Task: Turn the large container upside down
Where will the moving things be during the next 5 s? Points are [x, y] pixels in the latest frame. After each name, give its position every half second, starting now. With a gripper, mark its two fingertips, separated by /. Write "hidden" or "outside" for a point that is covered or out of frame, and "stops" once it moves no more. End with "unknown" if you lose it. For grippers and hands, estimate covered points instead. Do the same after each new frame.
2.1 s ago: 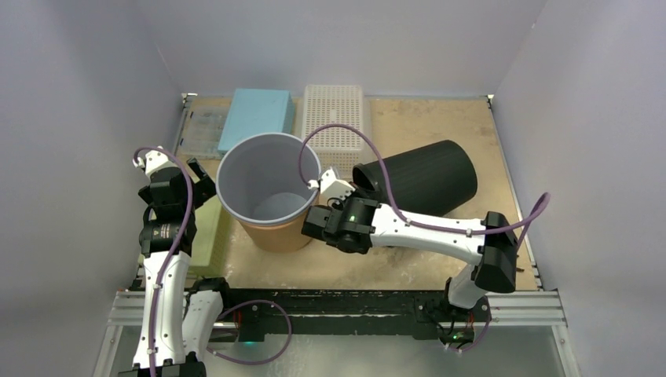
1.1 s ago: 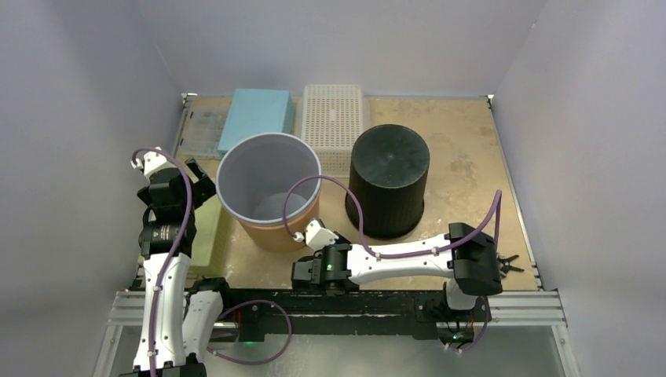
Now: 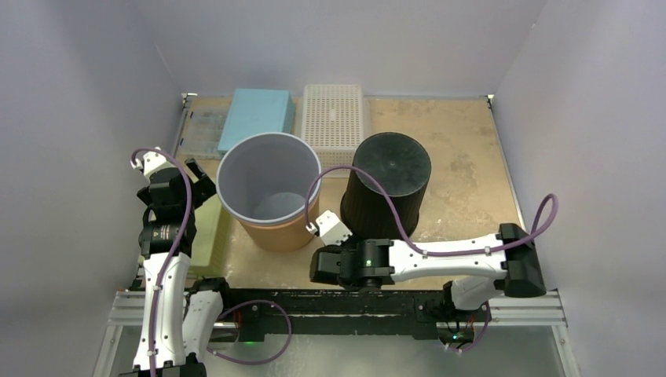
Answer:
black ribbed container: [386, 187] [386, 187] [386, 187] [386, 187] [386, 187] [401, 178] [417, 169] [417, 169] [417, 169] [421, 166] [439, 153]
robot's right gripper: [351, 251]/[356, 247] [321, 261]/[348, 235] [334, 256]/[350, 225] [323, 212]/[359, 195] [362, 184]/[400, 177] [385, 171]/[421, 169] [397, 154]/[436, 155] [381, 194]/[413, 198] [388, 186]/[417, 201] [391, 184]/[416, 205] [413, 168]/[437, 191]

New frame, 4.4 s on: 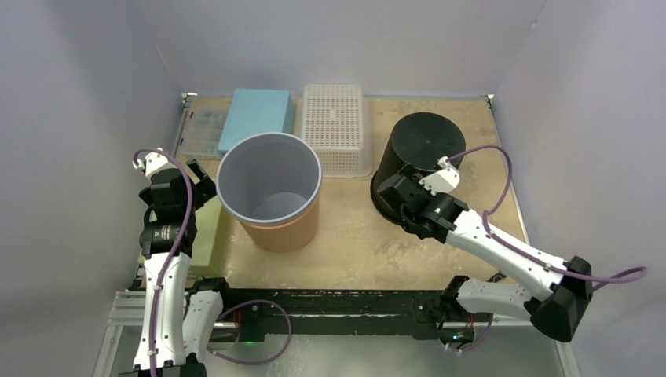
black ribbed container: [417, 169] [436, 155] [454, 142] [459, 139] [461, 129] [467, 113] [483, 103] [484, 97] stops
robot's right gripper: [393, 183]/[417, 204] [406, 174]/[429, 197] [439, 143]/[466, 163] [433, 153]/[460, 169] [434, 151]/[461, 164] [441, 128]/[466, 141] [444, 121]/[469, 132] [433, 117]/[459, 125] [420, 119]/[445, 128] [367, 154]/[386, 154] [340, 177]/[356, 173]

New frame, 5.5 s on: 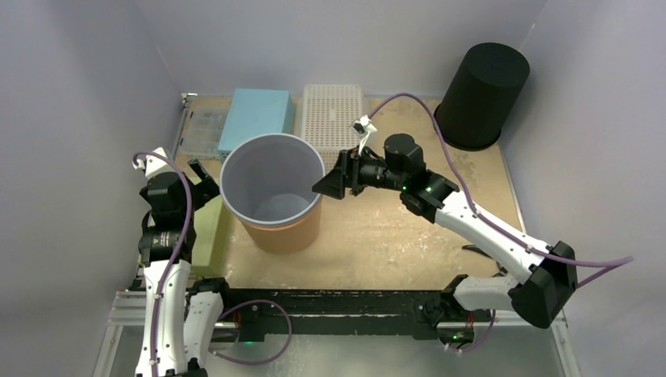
grey container: [274, 188] [277, 201] [292, 201] [322, 186] [329, 181] [327, 184] [324, 184] stops
orange container: [276, 200] [279, 213] [293, 213] [322, 197] [329, 192] [328, 194] [325, 195] stops
robot's left gripper: [179, 196]/[211, 178] [178, 196]/[210, 179] [182, 193]/[213, 176] [199, 186]/[229, 174] [232, 186]/[253, 178] [252, 205]/[264, 195] [256, 203]/[265, 194] stops
robot's right gripper: [314, 187]/[327, 180] [315, 171]/[319, 171] [338, 170]/[339, 170] [368, 165]/[368, 165] [375, 159]/[375, 159] [373, 162]/[373, 162] [368, 164]/[369, 164] [363, 159]/[364, 159] [355, 156]/[362, 156] [357, 155]/[358, 155] [362, 161]/[364, 161]

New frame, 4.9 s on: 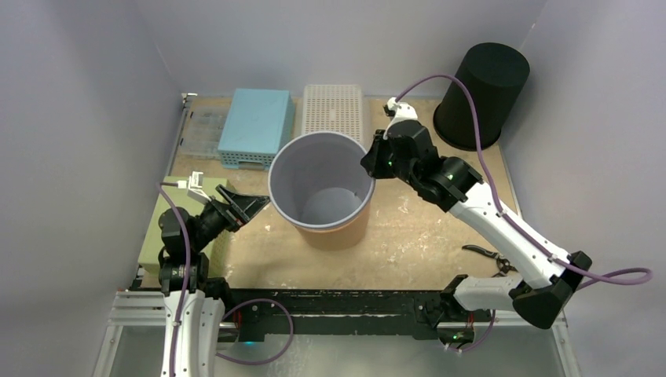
grey container: [323, 187] [318, 188] [316, 186] [317, 184] [334, 182] [340, 167] [377, 143] [401, 138] [392, 178] [366, 202] [364, 211]
orange container: [325, 198] [319, 203] [317, 203] [317, 205] [321, 201] [317, 199] [316, 198] [311, 196] [297, 190] [277, 186] [275, 185]
robot's left gripper: [258, 205]/[268, 197] [258, 205]/[268, 197] [258, 208]/[268, 199] [256, 207]/[266, 198] [254, 209]/[265, 198] [253, 210]/[265, 199] [253, 212]/[265, 201] [252, 212]/[265, 201] [239, 211]/[256, 198] [216, 214]/[239, 197] [237, 212]/[259, 208]
robot's right gripper: [363, 160]/[365, 160] [360, 163]/[362, 163] [359, 161]/[361, 161] [361, 156]/[362, 156] [385, 152]/[386, 152] [395, 134]/[396, 133] [444, 116]/[446, 115] [466, 117]/[468, 118] [442, 163]/[444, 164] [413, 183]/[415, 184] [411, 189]/[413, 190]

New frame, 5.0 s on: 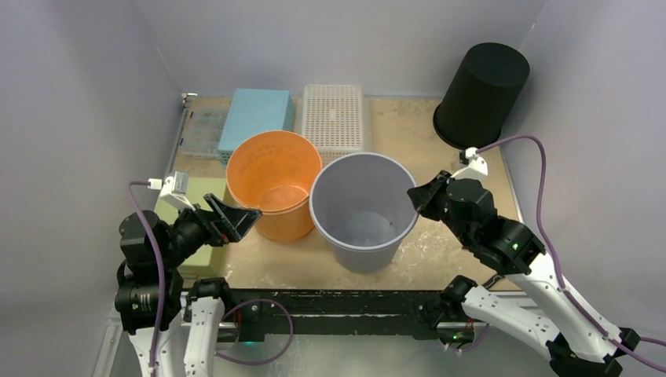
robot's left gripper: [238, 212]/[259, 210] [232, 207]/[252, 202] [205, 171]/[226, 159] [215, 143]/[238, 132] [241, 135]/[263, 129] [254, 159]/[273, 152] [300, 175]/[322, 175] [318, 208]/[337, 211] [323, 216]/[338, 218] [324, 211]/[335, 211] [322, 209]/[331, 209]

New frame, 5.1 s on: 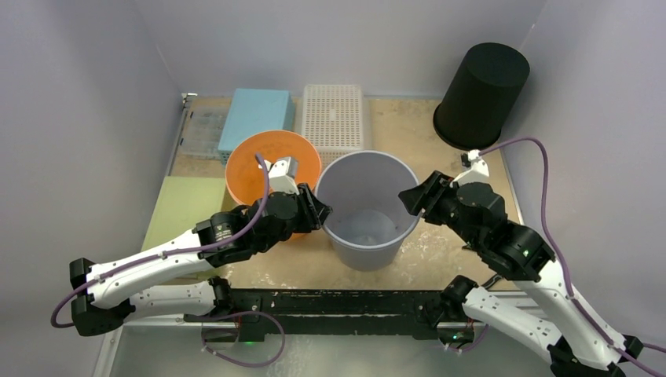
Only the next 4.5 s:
grey container: [367, 209] [368, 200] [373, 214] [369, 217] [365, 220] [363, 221] [386, 206] [410, 191] [430, 182] [437, 196]
robot's left gripper: [322, 209]/[331, 209] [323, 211]/[330, 211] [325, 216]/[330, 216] [318, 217]/[322, 217] [315, 219]/[318, 219] [317, 217]/[332, 217] [314, 212]/[333, 212] [317, 215]/[336, 216] [315, 215]/[334, 217] [312, 215]/[331, 217]
robot's right gripper: [399, 193]/[416, 197] [396, 176]/[417, 180] [390, 172]/[407, 175] [389, 183]/[398, 182] [384, 183]/[390, 182] [389, 179]/[393, 178] [407, 167]/[408, 167] [441, 146]/[442, 146] [448, 144]/[449, 144] [423, 160]/[424, 160]

